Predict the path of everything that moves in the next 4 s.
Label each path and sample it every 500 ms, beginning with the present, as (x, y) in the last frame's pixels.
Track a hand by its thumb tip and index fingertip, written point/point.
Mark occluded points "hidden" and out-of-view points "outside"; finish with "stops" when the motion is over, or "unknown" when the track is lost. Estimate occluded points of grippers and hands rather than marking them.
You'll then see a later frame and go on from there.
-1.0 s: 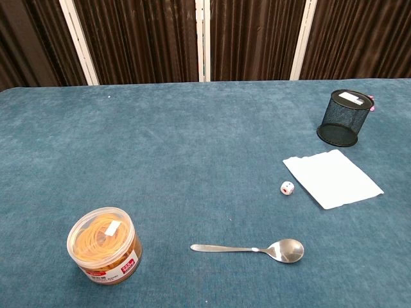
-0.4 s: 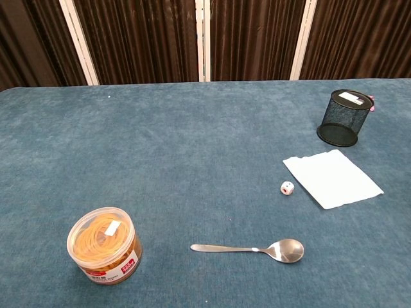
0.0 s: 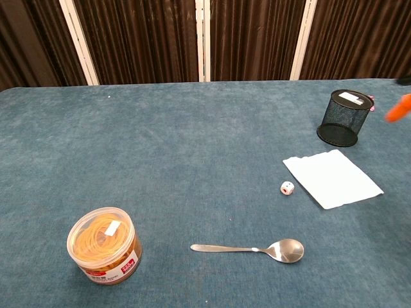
small white die: (287, 188) (287, 188) (287, 188) (287, 188) (287, 188) (287, 187) (281, 153) (258, 138) (231, 184)
robot hand with orange fingertips: (410, 160)/(388, 119) (323, 179)/(301, 146) (290, 189)/(274, 164) (283, 195)/(273, 177) (284, 196)/(277, 181) (288, 193)/(284, 181) (282, 158)/(277, 146) (297, 115)/(286, 94) (326, 116)/(307, 84)

